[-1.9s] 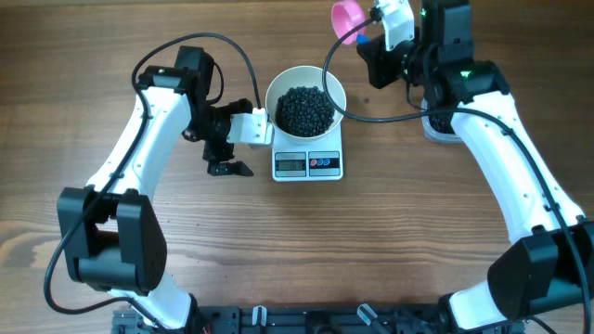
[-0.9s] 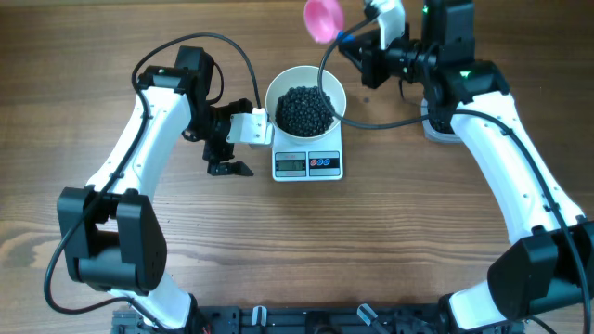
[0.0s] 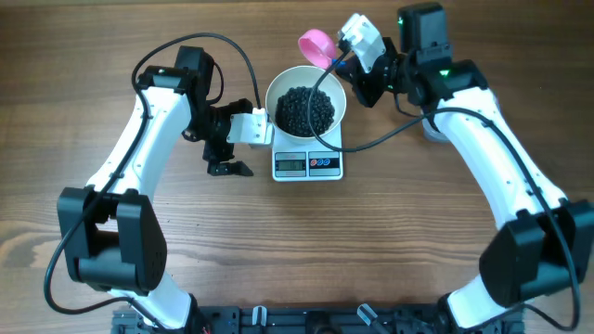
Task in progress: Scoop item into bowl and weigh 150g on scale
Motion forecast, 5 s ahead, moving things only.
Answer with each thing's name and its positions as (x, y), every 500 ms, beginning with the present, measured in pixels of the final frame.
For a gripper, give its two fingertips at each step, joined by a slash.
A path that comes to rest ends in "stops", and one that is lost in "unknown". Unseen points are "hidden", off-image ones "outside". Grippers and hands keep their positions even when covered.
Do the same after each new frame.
pink scoop with blue handle: (320, 51) (315, 45) (311, 78) (315, 80) (317, 85) (314, 95) (311, 97) (296, 106) (298, 95) (311, 87) (311, 97)
robot's right gripper: (338, 70)/(338, 69) (331, 67)/(331, 66) (329, 93)/(330, 92) (337, 94)/(337, 93) (334, 100)/(335, 100) (329, 107)/(330, 107) (329, 111)/(329, 111) (313, 122)/(313, 121) (311, 99)/(312, 99) (331, 102)/(332, 101) (327, 113)/(328, 113)

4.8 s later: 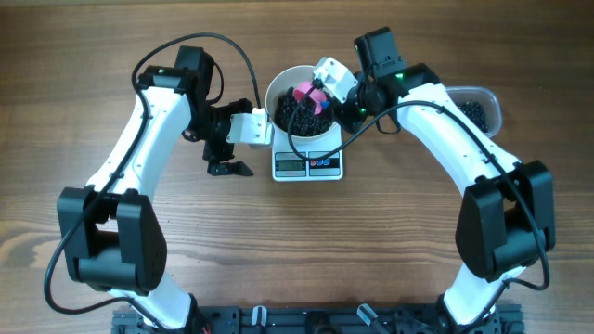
pink scoop with blue handle: (312, 97) (310, 96) (305, 97) (288, 109) (294, 88) (296, 83) (306, 78) (319, 71) (322, 81) (325, 92) (327, 87)
robot's right gripper: (328, 111)/(328, 110) (331, 97)/(331, 96) (327, 112)/(327, 111) (306, 124)/(306, 124) (316, 99)/(316, 99) (314, 100)/(314, 100) (324, 97)/(325, 97) (338, 89)/(338, 89) (333, 93)/(334, 93) (343, 108)/(343, 108) (345, 113)/(346, 113)

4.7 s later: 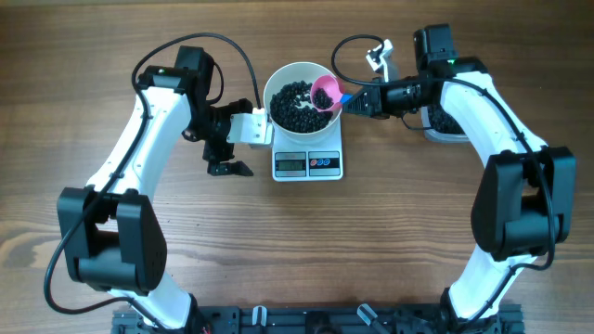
pink scoop with blue handle: (329, 95) (326, 82) (323, 69) (321, 60) (321, 64) (319, 70) (320, 71) (323, 65) (354, 33) (433, 53) (481, 92)
robot's right gripper: (345, 108)/(345, 108) (344, 106)/(344, 106) (337, 80)/(337, 80) (341, 79)/(341, 79) (343, 79)/(343, 78) (336, 88)/(337, 88) (338, 88)/(339, 87) (334, 83)/(334, 82) (374, 58)/(374, 58) (453, 74)/(453, 74) (494, 113)/(494, 113)

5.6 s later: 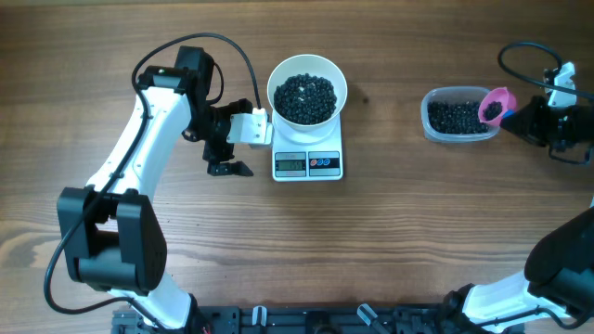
pink scoop with blue handle: (499, 108) (483, 109) hidden hidden hidden (433, 55) (368, 45) (319, 64) (306, 80) (315, 86) (313, 91)
robot's right gripper: (503, 123)/(503, 124) (487, 125)/(488, 125) (504, 110)/(505, 110) (508, 106)/(509, 106) (483, 104)/(484, 104) (438, 39)/(439, 39) (382, 56)/(382, 56) (337, 85)/(337, 85) (326, 96)/(327, 95) (333, 102)/(333, 101) (330, 109)/(330, 108)

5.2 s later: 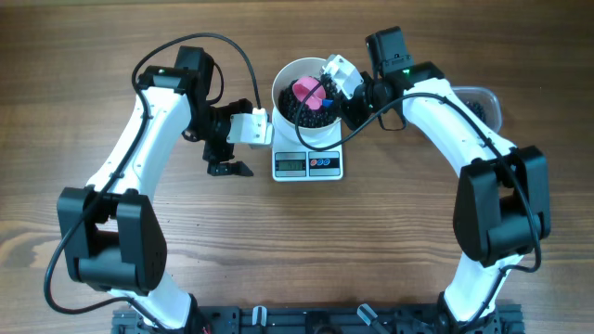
pink scoop with blue handle: (311, 94) (313, 88) (308, 98) (305, 99) (313, 73) (315, 67) (316, 62) (318, 70) (326, 78) (333, 90) (326, 107)
robot's right gripper: (329, 109)/(330, 109) (331, 103)/(332, 103) (329, 118)/(329, 117) (320, 116)/(320, 116) (334, 88)/(334, 88) (335, 83)/(335, 83) (335, 80)/(335, 80) (330, 93)/(330, 93) (339, 94)/(339, 94) (346, 109)/(346, 109) (351, 118)/(352, 117)

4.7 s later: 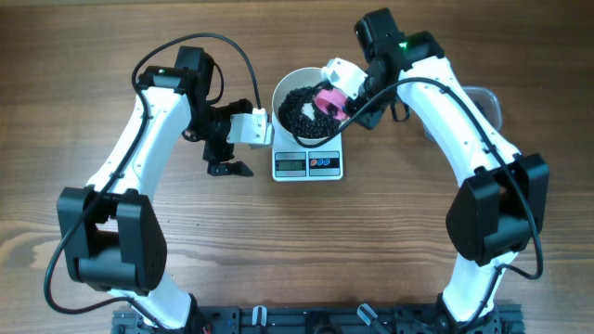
pink scoop with blue handle: (332, 104) (321, 109) (321, 110) (321, 105) (321, 99) (320, 94) (316, 88) (311, 81) (314, 79) (325, 70) (329, 65)
robot's right gripper: (354, 115)/(354, 115) (342, 119)/(343, 119) (342, 120)/(343, 120) (332, 122)/(332, 121) (327, 96)/(327, 96) (338, 108)/(338, 107) (322, 122)/(322, 121) (328, 97)/(328, 97) (329, 94)/(329, 94) (346, 90)/(346, 90) (347, 83)/(348, 82)

